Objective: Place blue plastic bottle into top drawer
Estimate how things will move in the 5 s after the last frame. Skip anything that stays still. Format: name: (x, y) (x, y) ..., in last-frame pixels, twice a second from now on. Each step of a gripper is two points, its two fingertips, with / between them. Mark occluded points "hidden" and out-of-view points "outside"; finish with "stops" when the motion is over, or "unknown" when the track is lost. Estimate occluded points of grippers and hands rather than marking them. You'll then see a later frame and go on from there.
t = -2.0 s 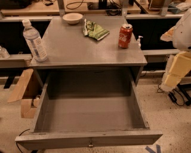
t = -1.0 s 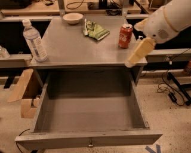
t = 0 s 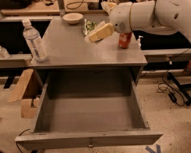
clear plastic water bottle: (35, 42) (35, 42) (35, 42) (35, 42) (35, 42) (35, 42) (35, 42) (35, 42) (34, 42) (32, 43) (30, 44)
robot gripper: (87, 40)/(102, 4) (83, 41)/(99, 6) (73, 43)/(90, 13) (60, 45)/(79, 18) (48, 47)/(68, 24) (37, 47)/(58, 23) (27, 48)/(47, 23) (20, 50)/(39, 27) (18, 47)/(31, 31) (17, 45)/(27, 34) (16, 45)/(26, 35)

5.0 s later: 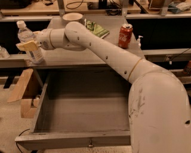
clear plastic water bottle: (30, 44) (29, 44) (28, 45) (30, 57) (40, 76) (51, 82) (61, 88) (64, 90) (66, 92) (68, 94) (68, 95)
robot gripper: (16, 45)/(26, 35) (15, 47)/(25, 35) (12, 48)/(23, 35) (13, 62)/(25, 46) (24, 81)/(35, 65) (37, 86)/(47, 72) (50, 91)/(58, 79) (52, 93)/(60, 81) (55, 95)/(63, 83) (57, 98)/(66, 83) (56, 104)/(71, 80)

